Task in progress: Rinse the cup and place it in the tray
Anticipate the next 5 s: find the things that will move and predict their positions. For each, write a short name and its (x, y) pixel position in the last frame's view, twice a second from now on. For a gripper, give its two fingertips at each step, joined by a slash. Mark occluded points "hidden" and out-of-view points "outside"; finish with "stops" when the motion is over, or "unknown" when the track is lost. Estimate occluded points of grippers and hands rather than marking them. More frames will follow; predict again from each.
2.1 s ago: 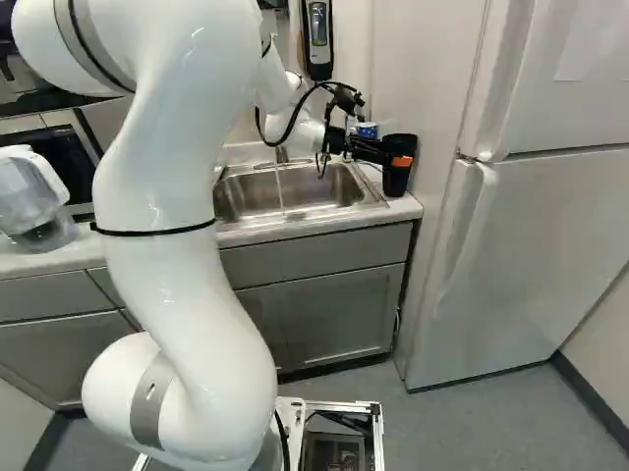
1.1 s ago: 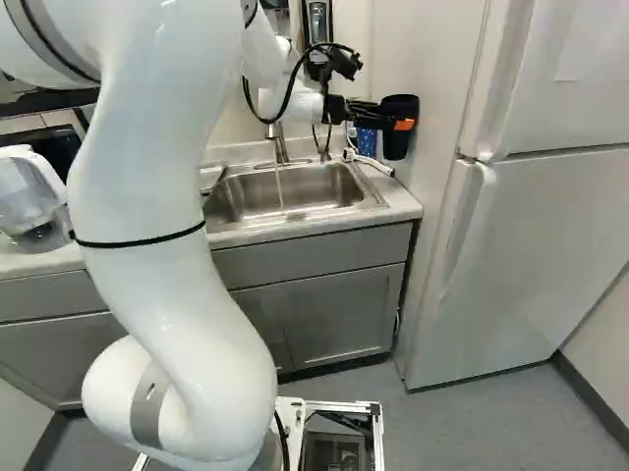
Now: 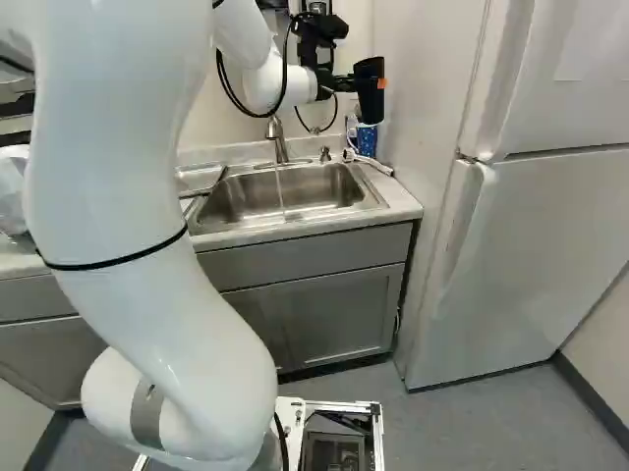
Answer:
black cup: (371, 90) (355, 95) (340, 102) (329, 109) (323, 113) (320, 113) (316, 114) (313, 115) (311, 115) (310, 124) (311, 134)
black gripper with orange fingertips: (385, 83)/(365, 80) (368, 87)/(346, 84) (352, 93)/(330, 91) (342, 99)/(319, 97) (337, 105)/(313, 101) (334, 104)/(309, 101) (330, 102)/(305, 100) (327, 103)/(302, 101) (324, 104)/(300, 102) (324, 114)/(300, 112) (324, 125)/(300, 123)

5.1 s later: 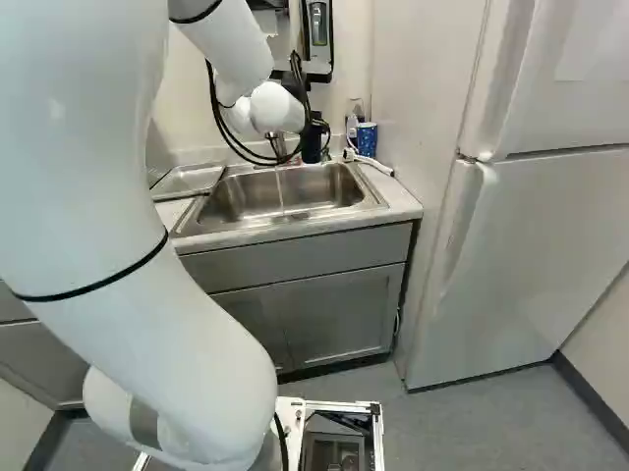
black cup: (311, 136) (309, 146) (307, 155) (302, 161) (298, 161) (295, 165) (290, 171) (281, 171) stops
black gripper with orange fingertips: (324, 128)/(300, 126) (323, 138)/(298, 136) (320, 148)/(296, 146) (316, 153)/(291, 152) (311, 152)/(286, 152) (308, 157)/(283, 157) (304, 163)/(279, 163) (294, 163)/(269, 164) stops

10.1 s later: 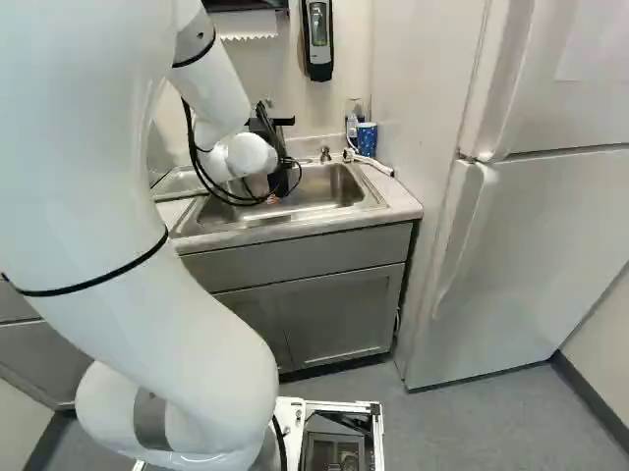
black cup: (277, 171) (264, 170) (251, 170) (237, 161) (225, 151) (213, 144) (206, 141) (204, 142) (202, 143) (199, 143) (195, 141)
black gripper with orange fingertips: (291, 163)/(265, 164) (278, 162)/(252, 163) (264, 161)/(238, 163) (251, 152)/(224, 154) (239, 141)/(212, 143) (226, 134)/(200, 137) (220, 131)/(193, 133) (218, 134)/(192, 131) (217, 139)/(193, 130) (214, 144)/(195, 128) (209, 146)/(196, 125)

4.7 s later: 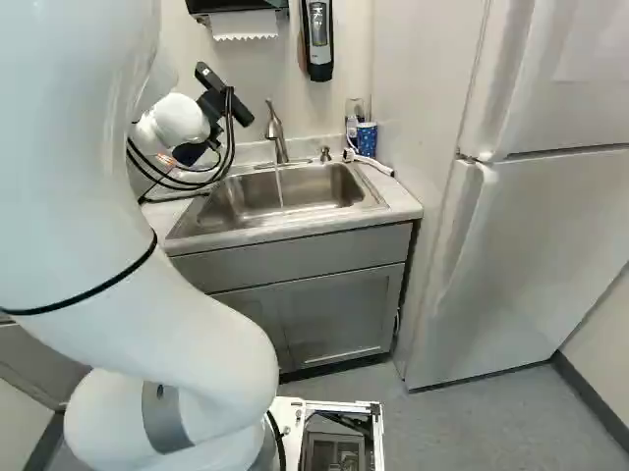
black cup: (198, 142) (194, 139) (192, 136) (190, 133) (189, 129) (189, 128) (189, 128) (189, 131) (191, 135) (194, 138) (197, 141)
black gripper with orange fingertips: (212, 145)/(196, 127) (207, 147)/(197, 124) (203, 147)/(198, 122) (199, 147)/(199, 120) (194, 145)/(200, 120) (193, 144)/(200, 120) (193, 145)/(200, 120) (197, 146)/(199, 120) (201, 147)/(198, 121) (206, 146)/(197, 123) (211, 145)/(196, 125)

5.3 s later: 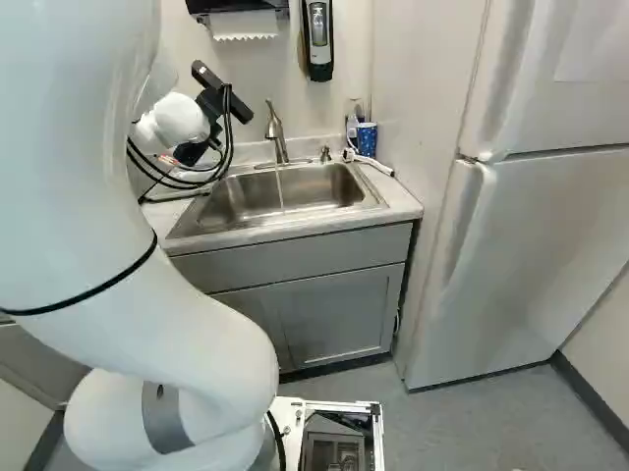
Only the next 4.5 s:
black cup: (199, 142) (201, 142) (203, 141) (205, 141) (204, 141) (200, 140) (196, 145) (195, 151) (194, 157) (193, 161)
black gripper with orange fingertips: (213, 144)/(196, 127) (216, 140)/(194, 129) (218, 135)/(192, 131) (219, 132)/(192, 133) (218, 131)/(191, 133) (214, 131)/(187, 133) (210, 136)/(182, 139) (209, 142)/(181, 145) (208, 149)/(179, 151) (207, 152)/(178, 155)

